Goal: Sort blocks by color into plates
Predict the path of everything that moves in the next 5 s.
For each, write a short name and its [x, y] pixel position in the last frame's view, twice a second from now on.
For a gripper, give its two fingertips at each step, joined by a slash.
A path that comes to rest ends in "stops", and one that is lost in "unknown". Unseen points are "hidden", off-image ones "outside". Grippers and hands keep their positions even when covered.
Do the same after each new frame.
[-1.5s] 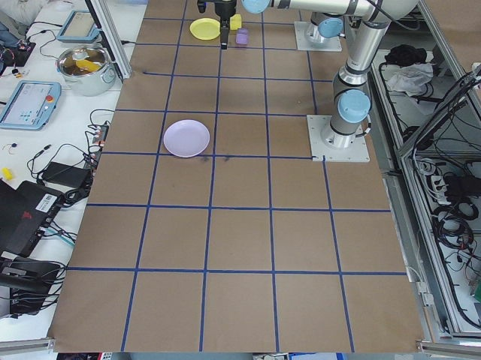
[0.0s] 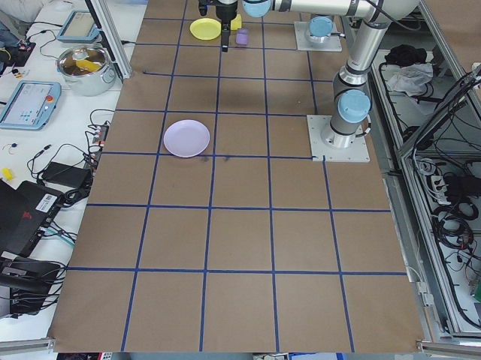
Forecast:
yellow block: [235, 22] [235, 22] [235, 22] [235, 22] [236, 22] [236, 22] [230, 21] [221, 21] [212, 20] [210, 24] [209, 28]
right gripper: [232, 11]/[233, 7] [232, 15]/[234, 11] [232, 18]/[234, 14] [233, 20]/[235, 16] [233, 22]/[235, 18] [234, 23]/[236, 19] [228, 23]/[230, 19] [218, 23]/[220, 18] [209, 22]/[211, 17] [207, 19]/[209, 14] [206, 15]/[208, 11]

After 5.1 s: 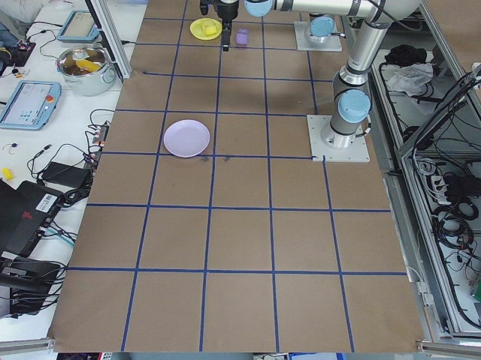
purple block: [242, 37] [242, 37] [242, 37] [240, 34] [238, 30] [236, 26] [233, 47] [231, 70] [230, 83] [230, 89] [230, 89]
right gripper: [205, 14]/[208, 10] [221, 23]/[224, 17] [237, 31]/[240, 25] [239, 32]/[241, 25] [236, 30]/[239, 24] [234, 29]/[236, 23] [231, 51]/[234, 45] [227, 73]/[233, 66] [226, 80]/[233, 72] [222, 74]/[231, 66] [217, 52]/[224, 48]

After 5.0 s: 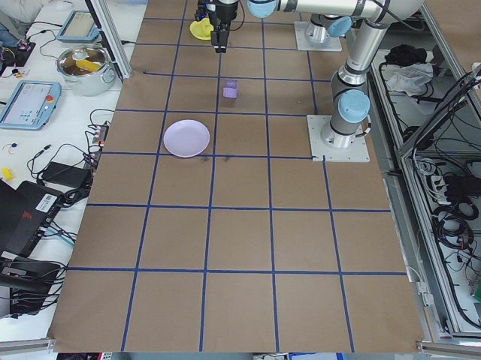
purple block: [230, 89] [230, 89] [230, 89] [230, 89] [230, 89] [230, 89] [230, 89] [230, 89] [227, 90] [212, 94] [200, 101]
left gripper: [223, 52]/[223, 48] [220, 63]/[220, 59] [220, 74]/[220, 69] [228, 84]/[228, 78] [229, 88]/[229, 83] [230, 92]/[230, 86] [230, 93]/[230, 87] [229, 94]/[229, 88] [226, 96]/[227, 90] [210, 100]/[212, 93] [198, 108]/[200, 100]

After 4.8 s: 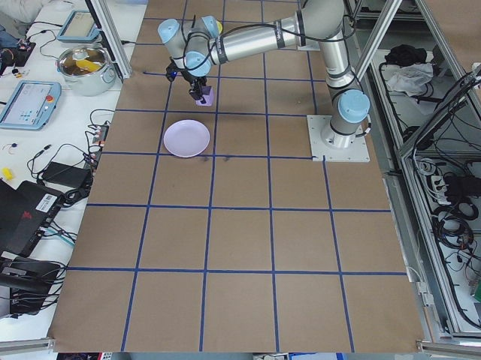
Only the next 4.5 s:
purple block: [204, 96] [195, 106] [185, 116] [179, 125] [180, 133] stops
left gripper: [202, 103]/[205, 95] [193, 113]/[195, 106] [185, 124]/[186, 116] [179, 133]/[179, 125] [181, 138]/[181, 131] [185, 126]/[186, 119] [192, 104]/[193, 98] [199, 82]/[199, 76] [210, 72]/[210, 67] [219, 65]/[219, 61]

